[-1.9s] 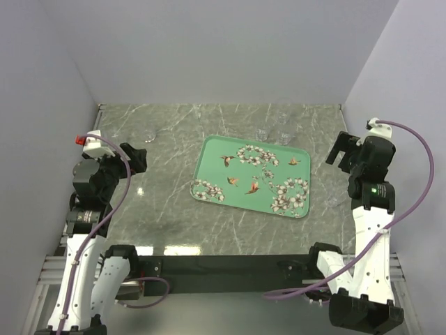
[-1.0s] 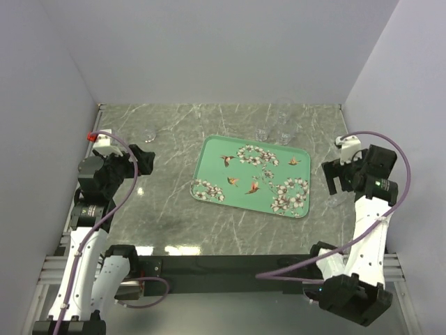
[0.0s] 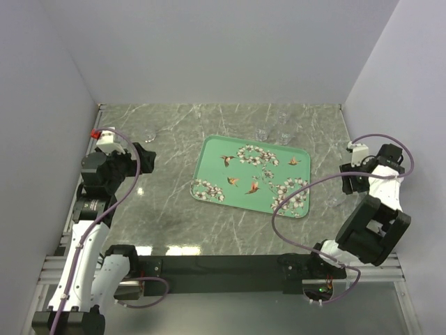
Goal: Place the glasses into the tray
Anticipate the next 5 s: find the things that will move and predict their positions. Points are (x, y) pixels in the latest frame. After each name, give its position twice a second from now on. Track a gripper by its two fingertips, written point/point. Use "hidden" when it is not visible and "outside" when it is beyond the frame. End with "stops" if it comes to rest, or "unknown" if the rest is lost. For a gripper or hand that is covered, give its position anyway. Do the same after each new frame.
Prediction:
small clear glass: (336, 200) (336, 200) (342, 192) (332, 180) (311, 169) (301, 163) stops
robot's left gripper: (131, 154)/(154, 153) (131, 154)/(154, 152) (123, 153)/(148, 150) (119, 153)/(144, 149) (118, 153)/(143, 149) (118, 153)/(143, 149) (118, 153)/(143, 149) (117, 155)/(142, 148) (114, 147)/(136, 134) (124, 137)/(140, 123) (130, 136)/(142, 125)
robot's right gripper: (344, 190)/(358, 187) (341, 196)/(345, 195) (344, 190)/(344, 190) (333, 171)/(333, 170) (312, 162)/(312, 162) (305, 160)/(306, 160) (300, 158)/(311, 155) (304, 149)/(321, 144) (290, 175)/(304, 168) stops

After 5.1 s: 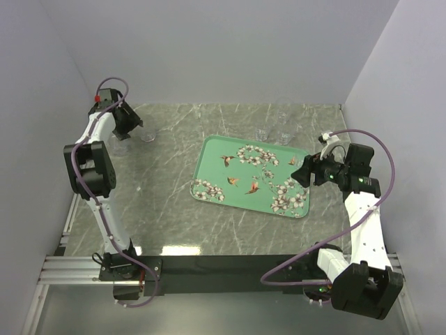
clear tumbler glass: (148, 133) (149, 133) (155, 135) (185, 135) (209, 140) (217, 140) stops
robot's left gripper: (131, 136)/(142, 126) (138, 133)/(140, 132) (143, 134)/(143, 134) (172, 133)/(172, 133) (196, 137)/(197, 137) (206, 137)/(207, 136) (205, 140)/(213, 138) (197, 131)/(216, 127) (163, 127)/(184, 125) (140, 149)/(164, 148) (132, 151)/(158, 149)
robot's right gripper: (292, 174)/(305, 168) (293, 174)/(307, 168) (294, 174)/(307, 168) (294, 174)/(308, 169) (295, 175)/(308, 170) (295, 175)/(309, 170) (296, 175)/(309, 170) (296, 175)/(310, 170) (297, 167)/(311, 159) (277, 143)/(288, 133) (254, 128)/(266, 118)

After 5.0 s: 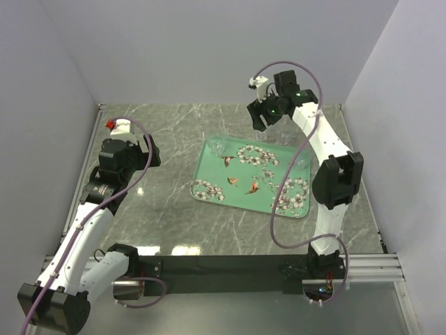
small clear glass: (261, 133) (261, 133) (262, 133) (262, 133) (261, 129) (264, 141) (271, 153) (280, 159) stops
robot's left gripper: (132, 151)/(158, 149) (132, 151)/(158, 149) (132, 151)/(158, 149) (132, 151)/(158, 149) (130, 152)/(156, 148) (130, 152)/(156, 149) (129, 152)/(155, 149) (130, 152)/(155, 149) (129, 152)/(155, 149) (122, 153)/(147, 147) (114, 154)/(133, 140)
robot's right gripper: (253, 128)/(265, 118) (250, 132)/(261, 124) (253, 132)/(258, 129) (255, 129)/(255, 129) (254, 123)/(254, 123) (258, 137)/(258, 137) (267, 149)/(267, 149) (278, 154)/(278, 154) (276, 146)/(287, 138) (281, 164)/(292, 156) (280, 164)/(291, 156)

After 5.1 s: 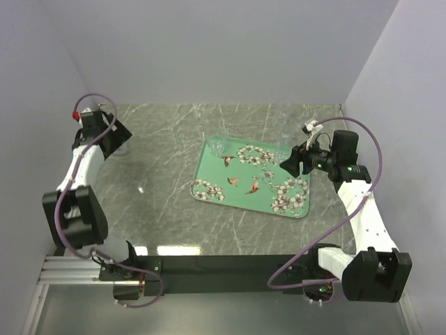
faceted clear tumbler: (118, 143) (118, 143) (118, 143) (118, 143) (119, 144) (123, 150) (131, 160) (132, 167) (129, 173) (128, 176) (128, 177)
robot's left gripper: (112, 151)/(129, 135) (107, 139)/(125, 125) (102, 139)/(116, 122) (105, 138)/(116, 120) (108, 144)/(118, 127) (112, 149)/(121, 135) (122, 159)/(136, 144) (121, 170)/(137, 154) (111, 176)/(130, 163) (107, 165)/(124, 158) (110, 167)/(125, 162)

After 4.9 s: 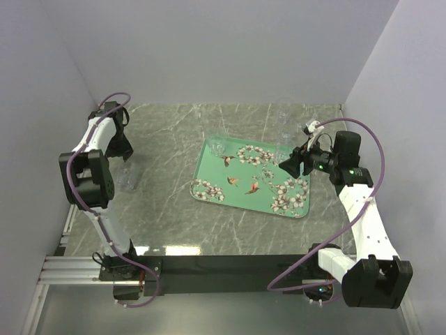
faceted clear tumbler: (128, 177) (125, 179) (133, 180) (148, 164) (164, 155) (197, 159) (207, 160) (212, 160) stops
robot's left gripper: (108, 167)/(125, 161) (115, 168)/(121, 167) (124, 167)/(124, 167) (137, 154)/(137, 154) (152, 137)/(152, 137) (188, 144)/(188, 144) (201, 141)/(201, 141) (204, 146)/(204, 146) (195, 143)/(216, 147) (166, 134)/(190, 137) (141, 147)/(168, 150)
robot's right gripper: (279, 164)/(289, 155) (279, 164)/(289, 155) (281, 163)/(291, 154) (281, 163)/(291, 154) (281, 163)/(291, 154) (282, 163)/(292, 154) (283, 162)/(294, 154) (284, 162)/(295, 154) (285, 163)/(296, 155) (288, 152)/(299, 146) (292, 124)/(304, 125)

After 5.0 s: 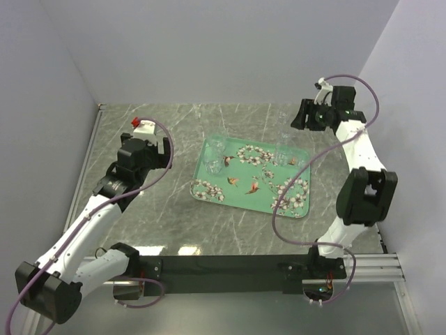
tall clear glass: (287, 133) (287, 133) (287, 133) (295, 132) (321, 128) (315, 135) (292, 162) (285, 167) (278, 172) stops
robot's right gripper: (292, 125)/(304, 126) (292, 122)/(301, 125) (294, 126)/(297, 127) (301, 126)/(301, 126) (333, 121)/(333, 121) (331, 131)/(331, 131) (307, 155)/(307, 155) (292, 164)/(292, 164) (288, 167)/(290, 166) (285, 159)/(297, 154) (284, 124)/(297, 121)

